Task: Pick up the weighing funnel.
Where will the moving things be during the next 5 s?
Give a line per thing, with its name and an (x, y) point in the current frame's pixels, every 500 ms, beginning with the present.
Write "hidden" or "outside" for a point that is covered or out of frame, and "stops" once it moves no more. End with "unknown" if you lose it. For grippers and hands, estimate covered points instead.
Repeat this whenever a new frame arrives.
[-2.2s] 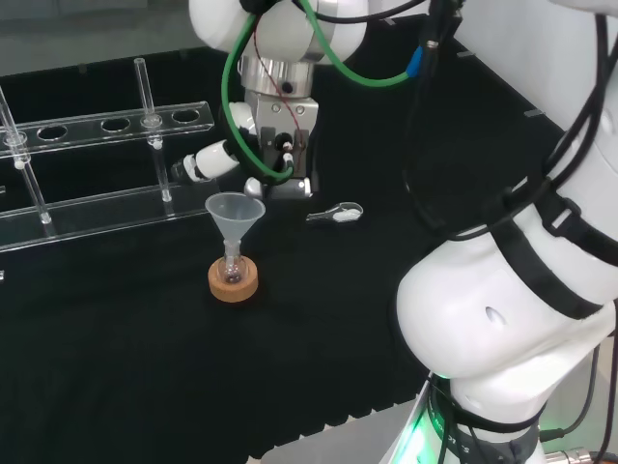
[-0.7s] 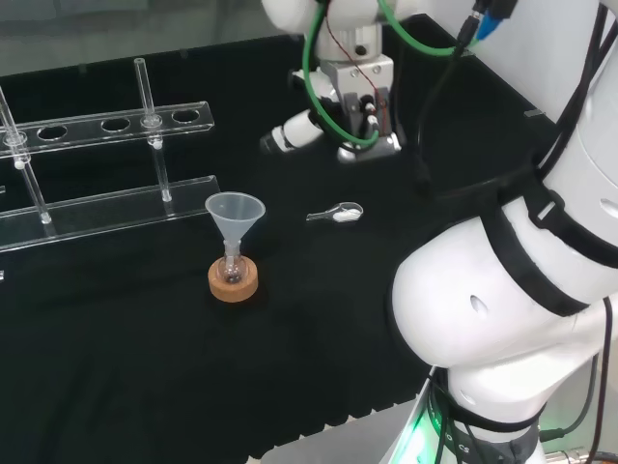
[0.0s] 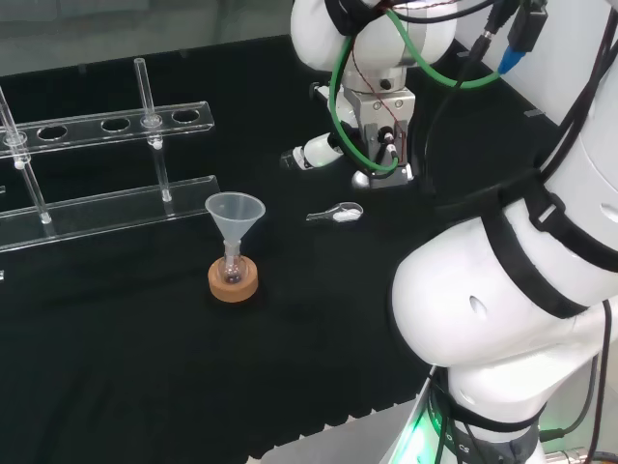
robot's hand: (303, 122) (305, 125) (313, 128) (323, 146) (326, 133) (320, 165) (311, 181) (315, 188) (321, 198) (326, 200) (328, 206)

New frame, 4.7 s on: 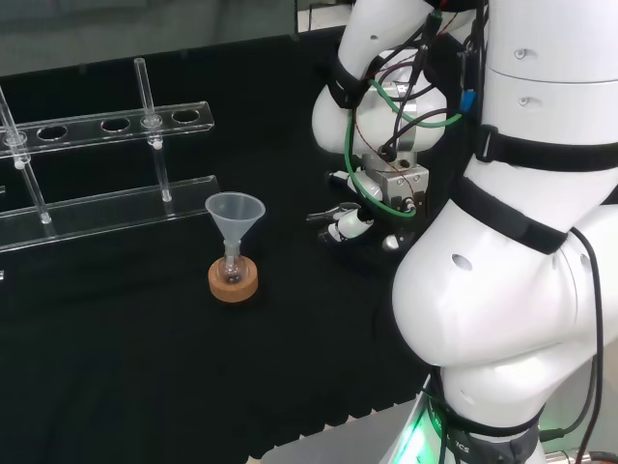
robot's hand: (333, 207) (330, 206) (334, 207) (337, 212) (338, 214) (339, 214) (341, 213) (341, 217) stops

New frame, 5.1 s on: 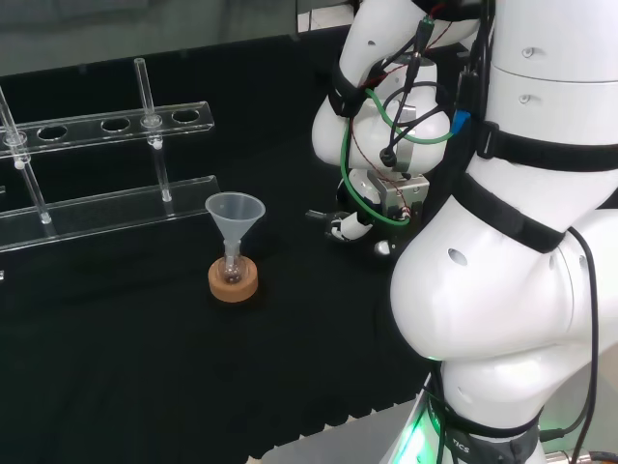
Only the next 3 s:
small glass weighing funnel with white powder: (334, 218) (332, 218) (331, 214) (330, 209) (329, 201) (331, 184) (332, 172)
robot's hand: (339, 218) (337, 218) (336, 215) (342, 217) (342, 207) (344, 188) (349, 178)

